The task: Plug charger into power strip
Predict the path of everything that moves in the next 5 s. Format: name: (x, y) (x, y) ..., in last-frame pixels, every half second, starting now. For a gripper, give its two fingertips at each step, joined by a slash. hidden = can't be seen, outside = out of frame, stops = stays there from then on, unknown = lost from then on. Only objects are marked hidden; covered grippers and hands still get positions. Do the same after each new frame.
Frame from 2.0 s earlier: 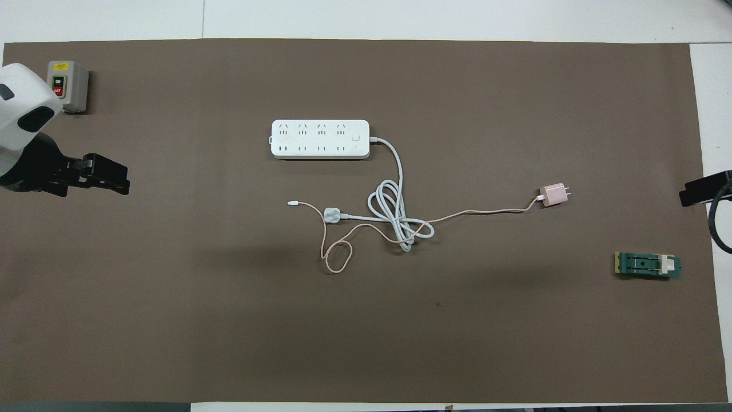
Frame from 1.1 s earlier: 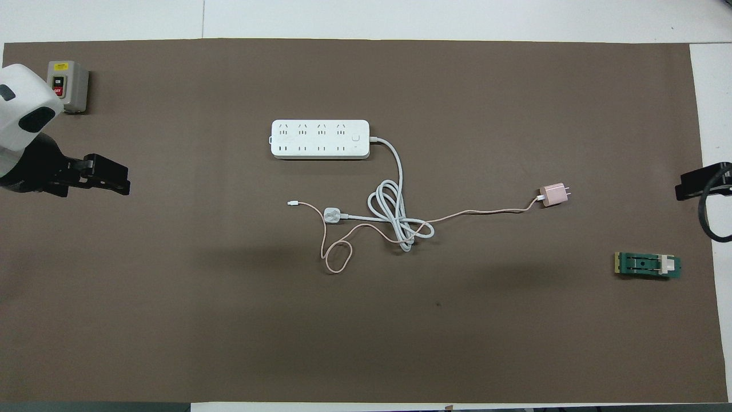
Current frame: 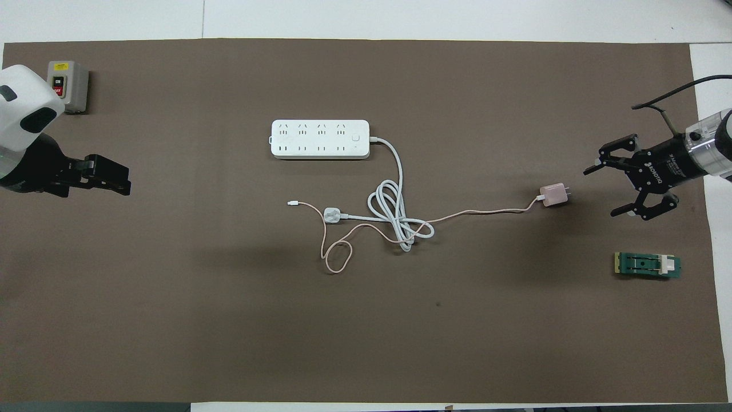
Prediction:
pink charger with cable: (554, 195) (554, 195) (553, 195) (551, 195) (551, 195) (551, 195) (550, 194) (538, 182) (513, 156) (445, 127) (377, 121)
robot's left gripper: (124, 188)/(66, 191) (126, 190)/(68, 192) (125, 187)/(67, 190) (140, 175)/(83, 175) (157, 181)/(104, 179) (169, 189)/(120, 188) (194, 194)/(158, 200) (215, 179)/(194, 191) (223, 161)/(219, 180) (246, 141)/(251, 158) (282, 135)/(285, 145)
robot's right gripper: (610, 211)/(585, 173) (596, 217)/(578, 179) (580, 225)/(563, 188) (577, 220)/(562, 184) (577, 210)/(564, 173) (564, 211)/(552, 174) (556, 210)/(545, 176) (542, 202)/(536, 182) (512, 169)/(506, 148) (442, 140)/(440, 118) (368, 134)/(369, 112)

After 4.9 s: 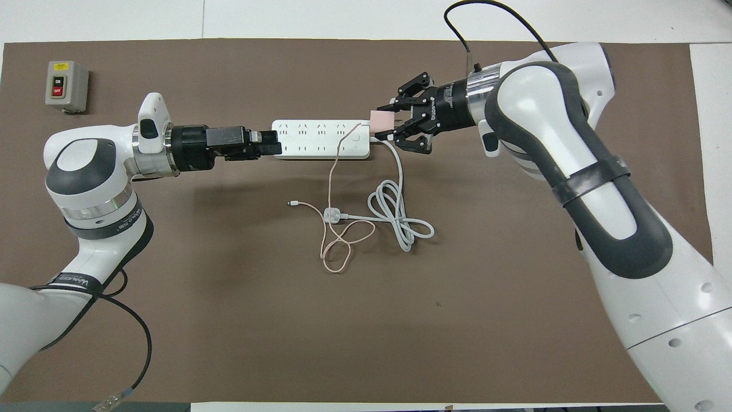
pink charger with cable: (383, 121) (339, 124) (317, 129) (318, 129) (318, 129) (316, 127) (306, 128) (262, 125) (248, 136) (245, 133) (251, 126)
robot's left gripper: (277, 135)/(280, 146) (305, 118)/(307, 128) (322, 126)/(325, 135) (312, 123)/(320, 142) (314, 123)/(320, 140) (318, 130)/(320, 137) (309, 131)/(310, 137) (264, 133)/(261, 134) (246, 146)/(240, 139) (238, 140)/(233, 126) (245, 123)/(243, 108)
robot's right gripper: (376, 135)/(377, 113) (336, 135)/(337, 112) (314, 144)/(314, 120) (316, 143)/(316, 119) (316, 143)/(316, 119) (313, 141)/(314, 117) (318, 142)/(323, 101) (355, 126)/(362, 81) (452, 124)/(452, 75) (557, 153)/(530, 107) (641, 144)/(588, 120)

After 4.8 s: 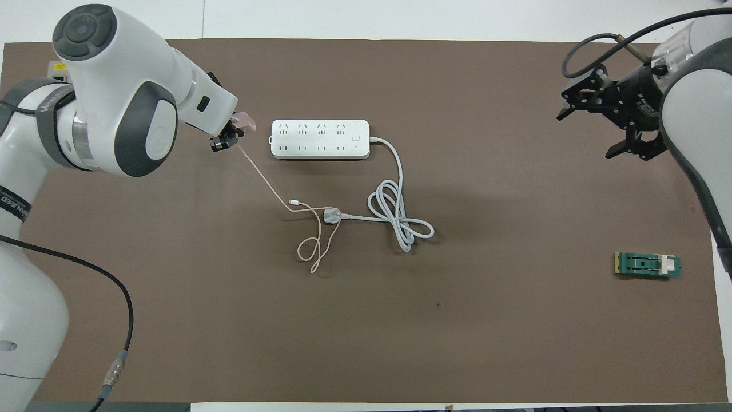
pink charger with cable: (242, 124) (265, 131) (271, 138) (275, 143) stops
robot's left gripper: (237, 133)/(234, 118) (259, 135)/(259, 120) (266, 147)/(266, 132) (269, 150)/(268, 136) (273, 150)/(273, 136) stops
robot's right gripper: (608, 150)/(563, 116) (708, 145)/(645, 139) outside/(668, 208) outside/(673, 196) outside/(668, 187) stops

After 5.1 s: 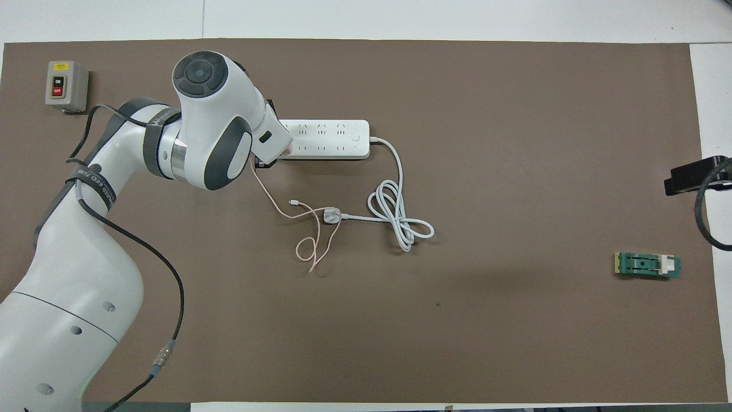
robot's left gripper: (276, 152)/(276, 138) (275, 151)/(275, 138) (275, 151)/(276, 138) (276, 151)/(276, 138) (280, 153)/(280, 127) (279, 148)/(277, 107) (251, 155)/(238, 108) (142, 176)/(104, 133) (106, 183)/(53, 160) (102, 179)/(42, 164) (99, 182)/(36, 176)

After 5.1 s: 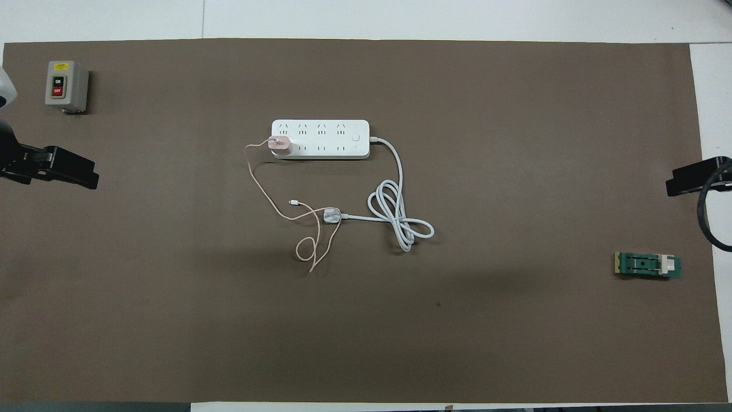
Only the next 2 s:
robot's left gripper: (91, 181)/(28, 177) (99, 174)/(39, 174) (109, 173)/(48, 176) (101, 185)/(40, 189) (106, 183)/(46, 185)

